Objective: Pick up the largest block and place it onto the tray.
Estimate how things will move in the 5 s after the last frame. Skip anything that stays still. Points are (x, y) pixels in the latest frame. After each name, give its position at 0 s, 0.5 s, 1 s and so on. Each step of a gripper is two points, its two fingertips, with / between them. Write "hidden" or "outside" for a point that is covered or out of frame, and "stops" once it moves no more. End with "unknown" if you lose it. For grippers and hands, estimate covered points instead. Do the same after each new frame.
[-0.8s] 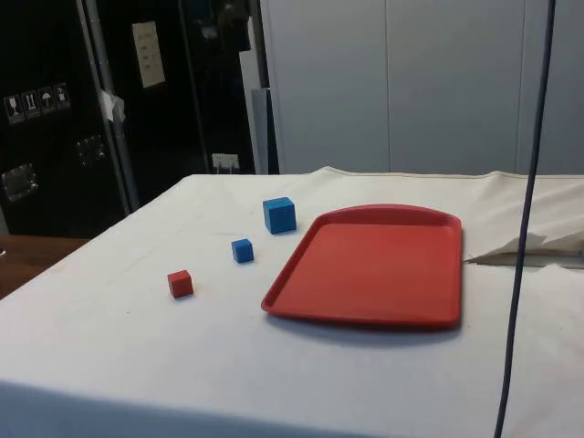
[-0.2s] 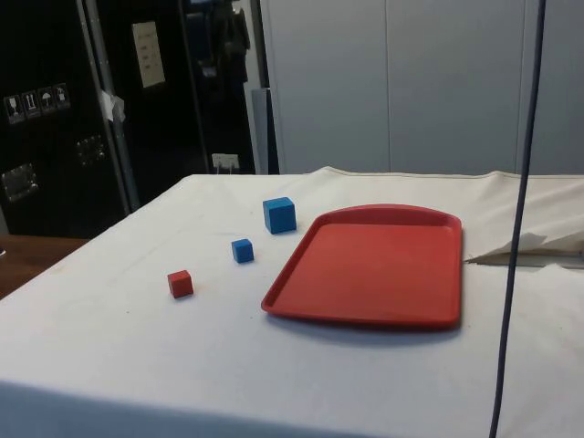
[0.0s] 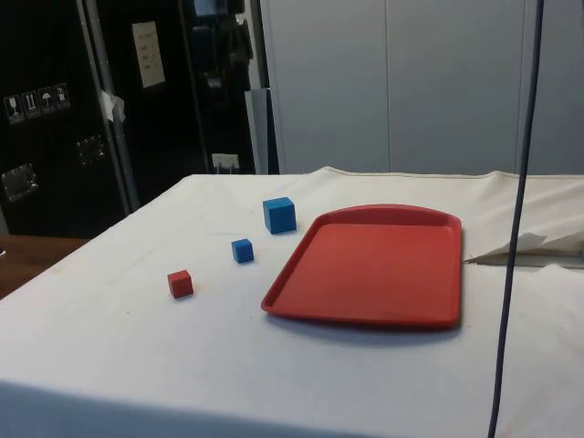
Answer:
large blue cube: (279, 215) (279, 215) (279, 215) (279, 215) (279, 215) (279, 215) (279, 215) (277, 213) (276, 211) (274, 192) (272, 174)
black robot gripper: (217, 97)/(241, 89) (231, 118)/(249, 108) (244, 142)/(255, 129) (256, 164)/(260, 148) (268, 184)/(264, 166) (277, 199)/(270, 179) (286, 214)/(276, 193) (281, 225)/(272, 206) (280, 224)/(273, 207) (277, 206)/(271, 190) (275, 187)/(269, 173)

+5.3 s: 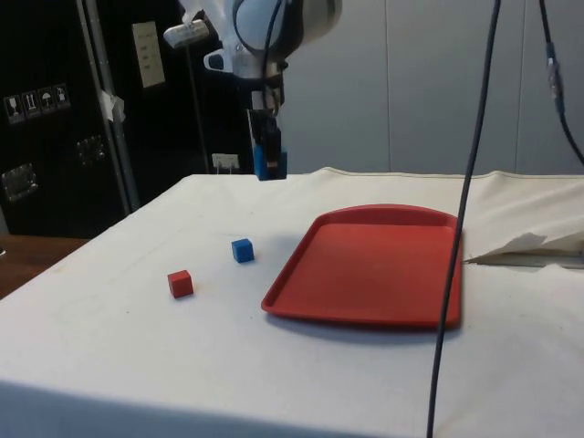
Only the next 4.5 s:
large blue cube: (270, 162) (287, 166) (304, 170) (321, 179) (340, 194) (356, 215) (362, 233) (362, 242) stops
black robot gripper: (273, 175)/(267, 162) (290, 179)/(283, 166) (308, 182)/(299, 169) (326, 191)/(315, 177) (346, 207)/(333, 191) (363, 229)/(348, 212) (369, 247)/(355, 228) (370, 249)/(351, 226) (361, 234)/(340, 211) (342, 206)/(323, 186)

